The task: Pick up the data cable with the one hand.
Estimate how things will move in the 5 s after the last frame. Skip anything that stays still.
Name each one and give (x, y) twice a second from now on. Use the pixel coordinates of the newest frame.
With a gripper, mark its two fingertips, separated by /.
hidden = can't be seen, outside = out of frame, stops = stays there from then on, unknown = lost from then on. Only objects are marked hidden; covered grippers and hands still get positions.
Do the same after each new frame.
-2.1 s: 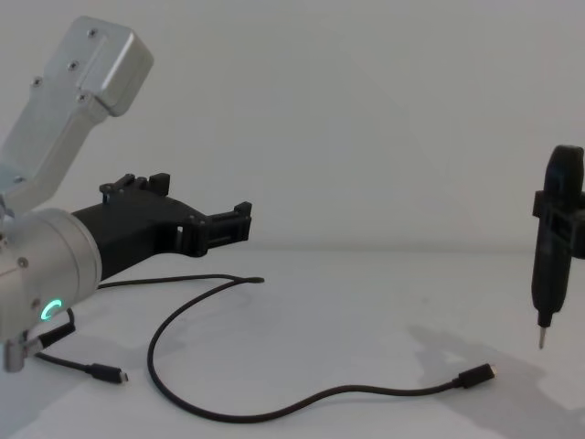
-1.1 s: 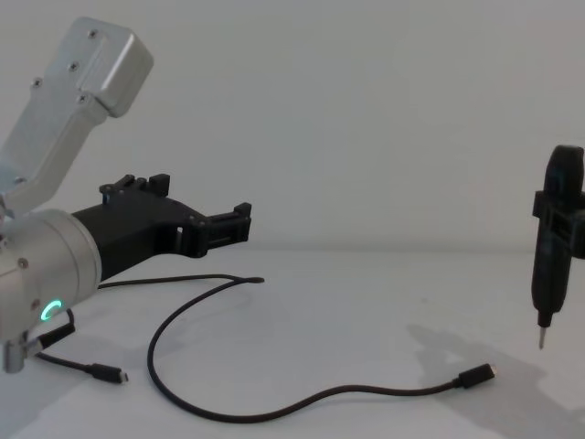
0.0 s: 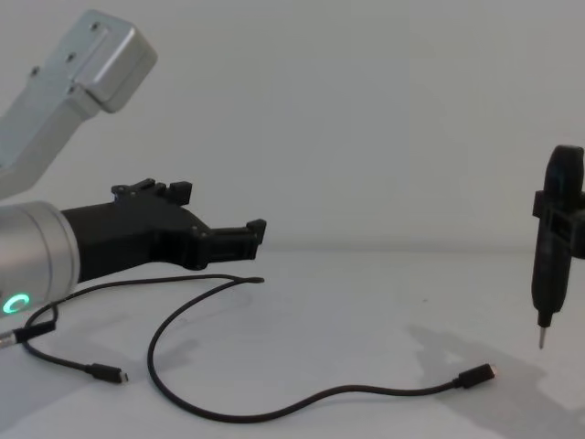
black data cable: (229, 358) (229, 358) (229, 358) (229, 358) (229, 358) (229, 358) (229, 358) (229, 358) (229, 358) (223, 352) (217, 346)
left gripper: (185, 192)/(260, 230) (182, 220)/(236, 273) (204, 245)/(248, 301) (226, 269)/(261, 328) (252, 295)/(289, 351) (276, 317)/(319, 369) (292, 333)/(338, 386) (301, 341)/(346, 394) (308, 346)/(350, 397) (315, 352)/(345, 388) (321, 357)/(335, 376)

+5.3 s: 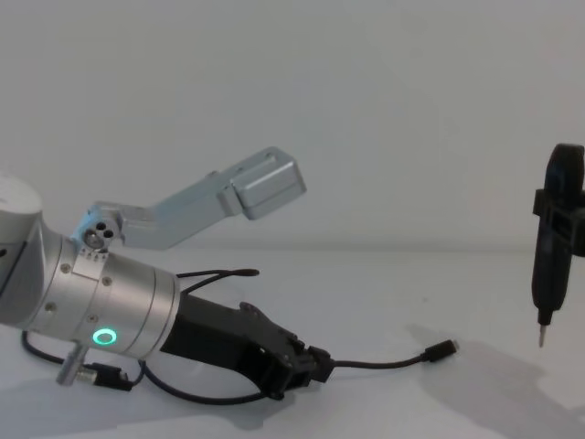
black data cable: (214, 342) (229, 318) (251, 284) (261, 279) (270, 274) stops
black electric screwdriver: (555, 237) (558, 185) (571, 139) (577, 169) (583, 199) (583, 215) (583, 218) (582, 215) (582, 211) (583, 216) (583, 224)
left gripper: (324, 359)/(330, 369) (348, 317)/(353, 327) (374, 267)/(378, 279) (380, 256)/(384, 269) (386, 245)/(390, 260) stops
right gripper: (537, 202)/(564, 198) (545, 147)/(570, 148) (570, 86)/(583, 94) outside outside outside outside outside outside outside outside

